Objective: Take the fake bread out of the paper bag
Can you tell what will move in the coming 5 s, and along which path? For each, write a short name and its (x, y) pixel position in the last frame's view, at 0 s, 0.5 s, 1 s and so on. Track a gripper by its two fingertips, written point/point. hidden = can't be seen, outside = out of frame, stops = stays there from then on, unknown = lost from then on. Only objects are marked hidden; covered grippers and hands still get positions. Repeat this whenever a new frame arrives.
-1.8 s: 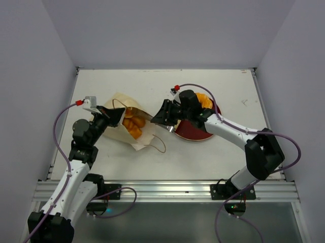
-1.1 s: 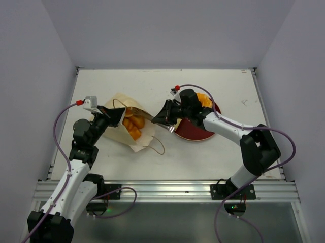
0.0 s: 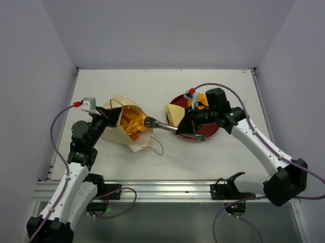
paper bag: (123, 124) (120, 124) (118, 123) stops
metal tongs: (174, 130) (186, 132) (197, 126) (209, 116) (222, 107) (232, 110) (235, 117) (236, 120) (237, 124) stops
thin braided bread: (131, 126) (139, 130) (149, 124) (159, 108) (172, 96) (190, 95) (198, 99) (201, 102) (201, 106) (201, 108) (201, 109)
thick twisted loaf: (126, 126) (124, 127) (122, 127) (121, 127) stops
smooth oblong bread roll: (129, 118) (128, 117) (126, 117) (125, 117) (123, 118) stops
robot's left gripper: (120, 107)/(120, 107) (119, 108)/(119, 108) (118, 109)/(118, 109) (116, 109)/(116, 109) (115, 110)/(115, 110) stops
robot's right gripper: (176, 133)/(177, 132) (188, 136)/(189, 134) (199, 130)/(200, 128) (211, 120)/(212, 119) (223, 110)/(224, 109) (232, 114)/(233, 114) (235, 119)/(236, 120) (235, 121)/(236, 122) (235, 125)/(235, 128) (235, 126)/(236, 131) (236, 125)/(238, 131)

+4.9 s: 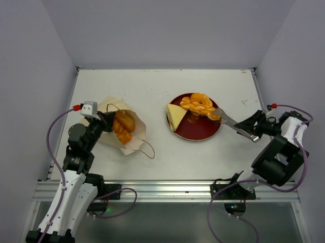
paper bag: (116, 125) (117, 125) (120, 125) (125, 125) (126, 126) stops
metal tongs: (236, 126) (241, 121) (236, 118) (206, 122) (179, 138) (166, 145) (161, 146) (156, 146) (153, 146) (152, 145) (161, 145)
thick twisted loaf: (119, 129) (120, 129) (123, 129) (126, 129) (127, 130) (127, 132) (127, 132) (127, 133) (128, 134) (128, 134) (129, 136)
smooth oblong bread roll: (123, 120) (124, 120) (127, 120) (132, 120) (133, 122) (135, 124) stops
robot's left gripper: (114, 111)/(115, 111) (114, 111)/(114, 111) (119, 112)/(119, 112) (123, 110)/(123, 110) (123, 110)/(123, 110) (122, 111)/(122, 111) (123, 113)/(123, 113) stops
robot's right gripper: (235, 125)/(237, 131) (240, 124)/(242, 129) (241, 118)/(244, 119) (210, 125)/(212, 121) (179, 146)/(180, 140) (167, 150)/(168, 143) (160, 150)/(160, 141) (158, 150)/(157, 141) (155, 150)/(154, 141) (155, 149)/(154, 143) (163, 147)/(162, 142)

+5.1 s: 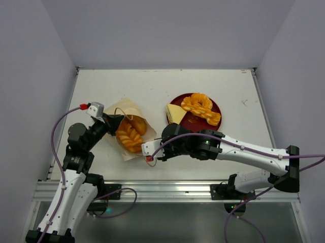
paper bag: (127, 128) (125, 126) (121, 125) (117, 124) (116, 120) (116, 120) (116, 122) stops
metal tongs: (162, 145) (174, 148) (180, 149) (187, 149) (202, 144) (213, 139) (210, 136) (210, 138) stops
thick twisted loaf: (129, 137) (133, 142) (139, 140) (146, 138) (159, 128) (176, 119) (178, 116) (179, 117) stops
smooth oblong bread roll: (137, 123) (134, 122) (128, 119) (123, 116) (117, 117) (116, 118) (117, 120) stops
bread slice: hidden (123, 123) (119, 123) (115, 122) (110, 119) (110, 120) (110, 122) stops
robot's left gripper: (123, 115)/(123, 115) (123, 114)/(123, 115) (121, 113)/(121, 113) (114, 109)/(114, 109) (112, 105)/(112, 105) (111, 106)/(111, 106) (112, 109)/(112, 109) stops
robot's right gripper: (165, 148)/(164, 142) (175, 152)/(174, 146) (182, 153)/(181, 146) (194, 151)/(194, 145) (208, 148)/(208, 141) (214, 144)/(215, 138) (212, 139)/(212, 133) (213, 140)/(212, 135) (215, 141)/(214, 136) (216, 143)/(216, 138) (216, 144)/(217, 137)

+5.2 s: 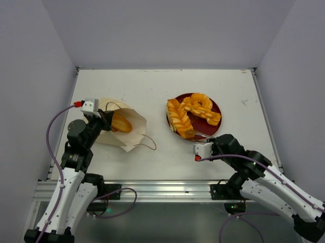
paper bag: (117, 124) (117, 124) (117, 124) (120, 124) (123, 125) stops
metal tongs: (212, 139) (213, 140) (214, 140) (204, 141) (191, 143) (173, 142) (163, 133) (158, 136) (158, 136) (160, 138) (164, 138)
smooth oblong bread roll: (118, 122) (118, 122) (118, 122) (122, 122) (127, 123) (130, 123) (131, 124) (131, 124) (131, 124) (131, 128) (131, 134)
bread slice: (111, 124) (111, 124) (111, 124) (115, 123) (119, 123) (123, 123) (124, 123) (124, 124) (124, 124) (125, 122) (125, 121)
robot's left gripper: (113, 111)/(113, 111) (113, 111)/(113, 111) (113, 111)/(113, 111) (114, 111)/(114, 111) (122, 113)/(122, 113) (126, 113)/(126, 113) (125, 112)/(126, 112) (124, 111)/(124, 111) stops
robot's right gripper: (217, 145)/(217, 137) (216, 147)/(217, 139) (215, 147)/(216, 138) (212, 149)/(213, 140) (200, 152)/(200, 142) (176, 151)/(176, 142) (163, 137)/(166, 130) (159, 141)/(164, 135) (157, 142)/(163, 138) (159, 140)/(162, 138) (165, 141)/(168, 138)

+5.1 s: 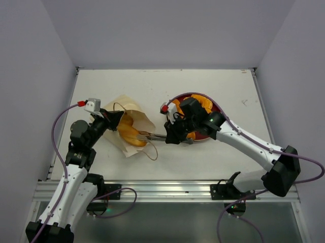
paper bag: (125, 125) (122, 123) (120, 121) (118, 118) (115, 114) (116, 115) (120, 119) (121, 121) (122, 122) (124, 123) (127, 124)
metal tongs: (165, 138) (177, 137) (183, 136) (190, 132) (202, 127) (214, 123) (216, 126) (218, 130) (219, 132) (218, 133) (215, 134)
smooth oblong bread roll: (132, 135) (143, 136) (148, 132) (153, 124) (166, 110) (187, 101) (193, 106) (194, 110) (195, 112) (195, 114) (196, 116)
bread slice: (125, 120) (121, 120) (118, 119) (114, 116) (110, 112) (112, 113) (116, 117) (118, 119) (119, 120) (122, 120) (125, 121)
robot's left gripper: (123, 111)/(123, 111) (120, 109)/(120, 109) (120, 110)/(120, 110) (121, 107)/(121, 107) (119, 102)/(119, 102) (117, 102)/(117, 102) (117, 104)/(117, 104) (117, 106)/(117, 106) (118, 106)/(118, 106) (119, 108)/(119, 108) (126, 112)/(126, 112)
robot's right gripper: (166, 141)/(169, 138) (182, 141)/(183, 136) (185, 139)/(187, 135) (191, 137)/(193, 133) (203, 130)/(206, 126) (214, 126)/(218, 122) (215, 129)/(219, 126) (219, 134)/(223, 131) (219, 136)/(223, 133) (218, 138)/(224, 132) (214, 136)/(218, 131)

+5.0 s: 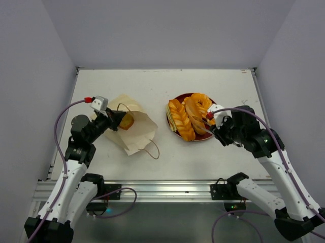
metal tongs: (217, 133) (185, 148) (165, 144) (151, 139) (149, 138) (147, 138) (155, 141) (165, 147) (176, 153) (188, 153) (197, 148)
bread slice: (125, 121) (129, 120) (130, 121) (132, 122) (131, 124) (131, 125) (132, 130) (136, 139) (142, 149) (152, 147) (160, 138)
robot's left gripper: (125, 112)/(125, 112) (129, 112)/(129, 112) (130, 114)/(131, 114) (130, 114)/(130, 114) (130, 115)/(130, 115) (130, 116)/(130, 116) (128, 117)/(128, 117) (126, 123)/(126, 123) (130, 128)/(130, 128) (129, 121)/(129, 121) (124, 113)/(124, 113)
robot's right gripper: (215, 136)/(220, 131) (191, 150)/(191, 145) (163, 144)/(163, 139) (152, 139)/(150, 133) (152, 140)/(149, 133) (150, 139)/(149, 136) (157, 141)/(156, 138) (168, 151)/(168, 147) (179, 155)/(178, 151) (193, 155)/(192, 151) (209, 144)/(210, 140)

